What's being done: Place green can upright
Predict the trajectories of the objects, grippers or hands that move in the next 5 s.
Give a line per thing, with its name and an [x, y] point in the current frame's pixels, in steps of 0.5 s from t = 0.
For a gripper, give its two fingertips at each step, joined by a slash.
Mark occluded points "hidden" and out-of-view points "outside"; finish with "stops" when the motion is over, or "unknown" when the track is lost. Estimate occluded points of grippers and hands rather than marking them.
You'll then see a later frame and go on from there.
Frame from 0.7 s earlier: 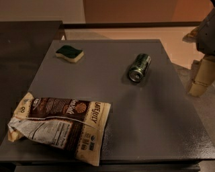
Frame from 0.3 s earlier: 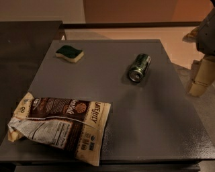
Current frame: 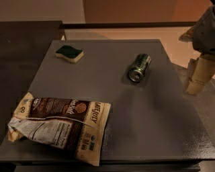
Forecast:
green can: [140, 68] [140, 68] [140, 68] [140, 68] [140, 68] [140, 68] [140, 68] [140, 68] [138, 65] [137, 60] [136, 52]
robot gripper: [180, 39]/[185, 93] [164, 38]/[173, 90] [148, 36]/[165, 85] [134, 35]/[161, 79] [125, 38]/[159, 76] [121, 44]/[160, 74] [119, 53]/[162, 75] [124, 65]/[153, 77] [125, 66]/[145, 75] [125, 59]/[141, 70] [128, 49]/[138, 61]

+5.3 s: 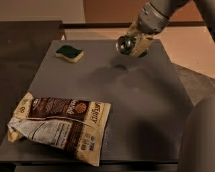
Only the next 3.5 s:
green can: [132, 47] [129, 45] [127, 48] [125, 54] [125, 58] stops
robot gripper: [124, 42]/[132, 56] [122, 41]/[125, 53] [120, 43]/[121, 55] [120, 47]/[120, 59] [121, 51]/[119, 62] stops

